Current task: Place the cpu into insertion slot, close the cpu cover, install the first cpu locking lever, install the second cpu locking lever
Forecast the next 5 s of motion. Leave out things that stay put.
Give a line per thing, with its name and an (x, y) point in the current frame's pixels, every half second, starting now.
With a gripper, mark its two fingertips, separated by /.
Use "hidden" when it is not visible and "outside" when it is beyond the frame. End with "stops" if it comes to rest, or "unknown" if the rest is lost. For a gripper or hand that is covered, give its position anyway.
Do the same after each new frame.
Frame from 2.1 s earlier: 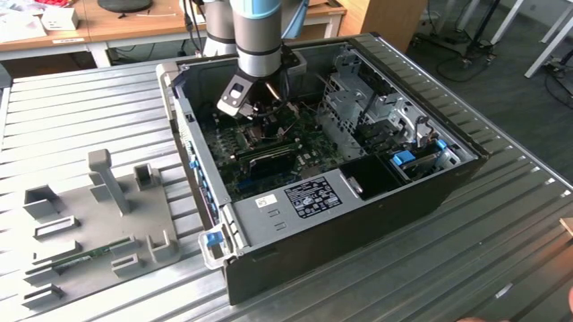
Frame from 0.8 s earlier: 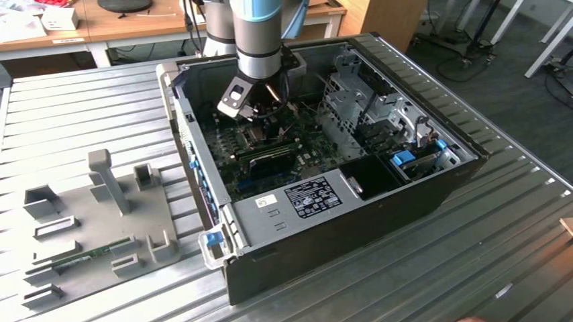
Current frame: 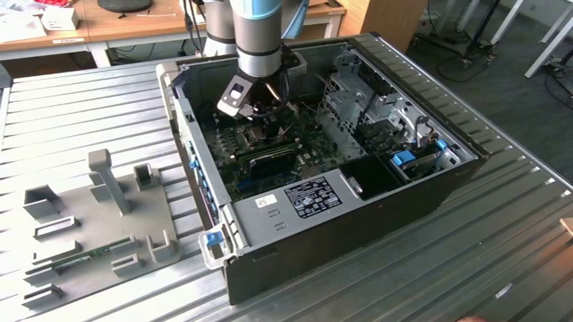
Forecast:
gripper: (268, 141)/(259, 124) (268, 138)/(259, 121) (268, 135)/(259, 118) (268, 135)/(259, 118) (268, 134)/(259, 118) (266, 132)/(261, 122) (265, 129)/(262, 125) stops

